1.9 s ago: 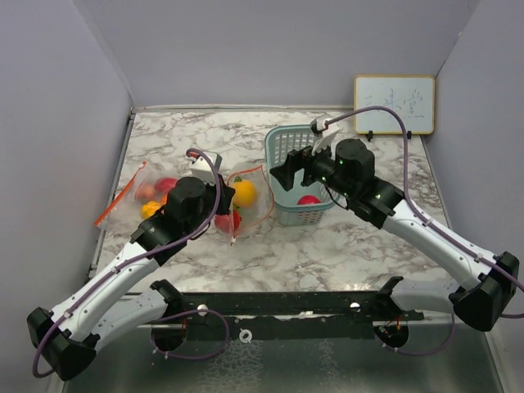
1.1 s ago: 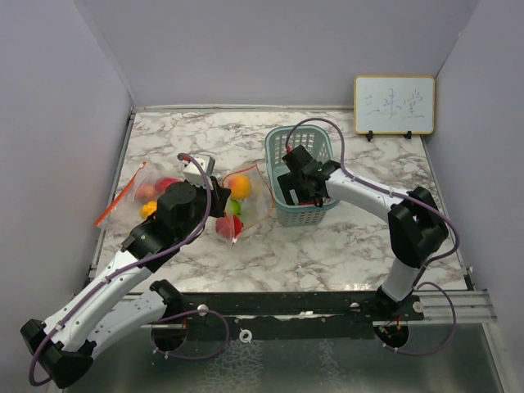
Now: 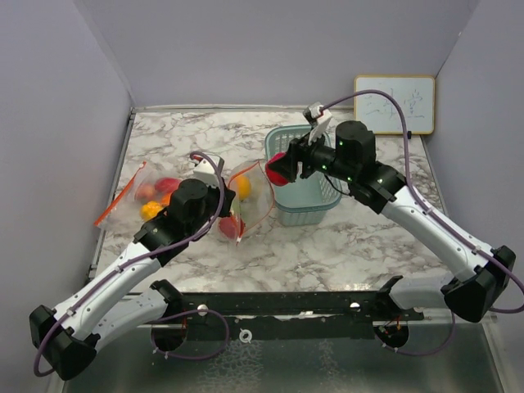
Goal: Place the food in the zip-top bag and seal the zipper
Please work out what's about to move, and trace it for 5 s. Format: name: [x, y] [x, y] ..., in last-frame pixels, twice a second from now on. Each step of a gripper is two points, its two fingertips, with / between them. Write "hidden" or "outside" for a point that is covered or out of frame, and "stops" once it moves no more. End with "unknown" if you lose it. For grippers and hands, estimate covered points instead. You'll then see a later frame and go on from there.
clear zip-top bag with orange zipper: [245, 201] [246, 204] [247, 206] [247, 206] [246, 205] [242, 205] [239, 196] [238, 185] [238, 205] [238, 210] [240, 218]
bright red apple: [278, 170] [262, 188] [247, 206] [249, 206] [249, 206] [248, 209] [246, 202] [243, 193] [243, 216] [243, 222] [247, 229]
reddish round fruit: [232, 227] [230, 226] [229, 226] [231, 224] [232, 222] [228, 221] [223, 213] [219, 204] [219, 224] [217, 227] [218, 234]
yellow-orange fruit: [239, 187] [240, 186] [241, 186] [243, 185] [244, 186] [242, 194] [241, 199] hidden [237, 203] hidden hidden
green apple: [233, 207] hidden hidden hidden hidden hidden [223, 199] [218, 183] hidden hidden [231, 237]
robot's left gripper: [234, 192]/[234, 192] [235, 191]/[235, 191] [236, 187]/[236, 187] [240, 186]/[240, 186] [242, 183]/[242, 183] [189, 175]/[221, 184] [207, 188]/[227, 203] [214, 185]/[230, 197] [231, 190]/[231, 190] [220, 191]/[220, 192] [231, 207]/[231, 207]
robot's right gripper: [270, 164]/[284, 154] [244, 190]/[255, 176] [242, 202]/[256, 177] [237, 229]/[249, 209] [235, 221]/[237, 219] [235, 206]/[236, 205] [221, 169]/[222, 168] [219, 173]/[220, 172] [220, 176]/[221, 176] [235, 174]/[245, 163] [239, 205]/[236, 186]

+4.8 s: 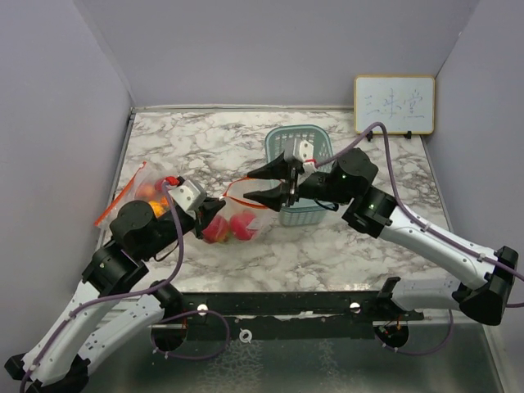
clear zip-top bag with orange zipper: [238, 213] [244, 226] [244, 228] [245, 229] [241, 229] [214, 228] [205, 207] [212, 200] [208, 200] [190, 204] [188, 204]
bright red apple: [243, 225] [252, 235] [251, 234] [250, 235] [247, 234] [221, 233] [203, 214] [219, 205] [208, 208] [198, 204] [197, 203]
reddish round fruit: [215, 229] [221, 242] [220, 242] [220, 242] [216, 242] [191, 243] [172, 217] [195, 219] [190, 221] [187, 224] [187, 224]
yellow-orange fruit: hidden hidden hidden hidden hidden hidden hidden [228, 216] [225, 207] [219, 199] [219, 198]
green apple: [227, 232] [237, 245] [236, 246] [235, 246] [232, 246] [206, 249] [187, 222] [208, 228] [209, 227] [212, 222] [213, 221]
robot's left gripper: [226, 201]/[226, 201] [233, 212]/[233, 213] [231, 215]/[232, 215] [232, 215]/[232, 215] [225, 214]/[225, 214] [201, 207]/[201, 208] [176, 191]/[176, 192] [187, 176]/[188, 176] [187, 156]/[221, 154] [191, 155]/[225, 157] [194, 156]/[228, 160]
robot's right gripper: [243, 196]/[245, 177] [230, 211]/[225, 196] [231, 221]/[224, 206] [227, 217]/[224, 210] [224, 207]/[223, 204] [239, 192]/[238, 189] [259, 187]/[260, 185] [260, 157]/[280, 137] [281, 153]/[309, 144] [285, 155]/[314, 148] [288, 159]/[318, 152]

